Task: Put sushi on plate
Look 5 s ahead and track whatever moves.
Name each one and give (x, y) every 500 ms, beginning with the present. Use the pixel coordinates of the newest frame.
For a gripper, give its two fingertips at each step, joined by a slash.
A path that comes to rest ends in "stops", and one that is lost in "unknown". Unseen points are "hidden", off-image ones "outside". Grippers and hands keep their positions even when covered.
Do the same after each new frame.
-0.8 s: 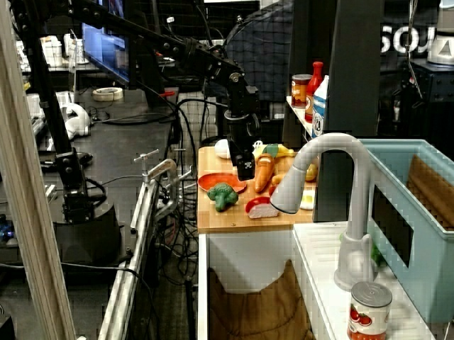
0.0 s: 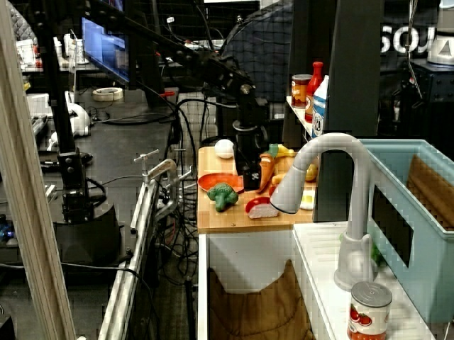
red and white toy sushi: (262, 208) (262, 208) (262, 208) (262, 208) (262, 208) (263, 210) (253, 200) (245, 169) (238, 137) (226, 160) (215, 183)
black robot gripper: (252, 190)/(242, 174) (264, 196)/(253, 180) (263, 199)/(250, 184) (261, 199)/(247, 186) (264, 209)/(251, 195) (270, 220)/(257, 204) (260, 212)/(252, 196) (251, 179)/(245, 166) (243, 146)/(238, 136) (233, 152)/(228, 142) (222, 159)/(219, 148)

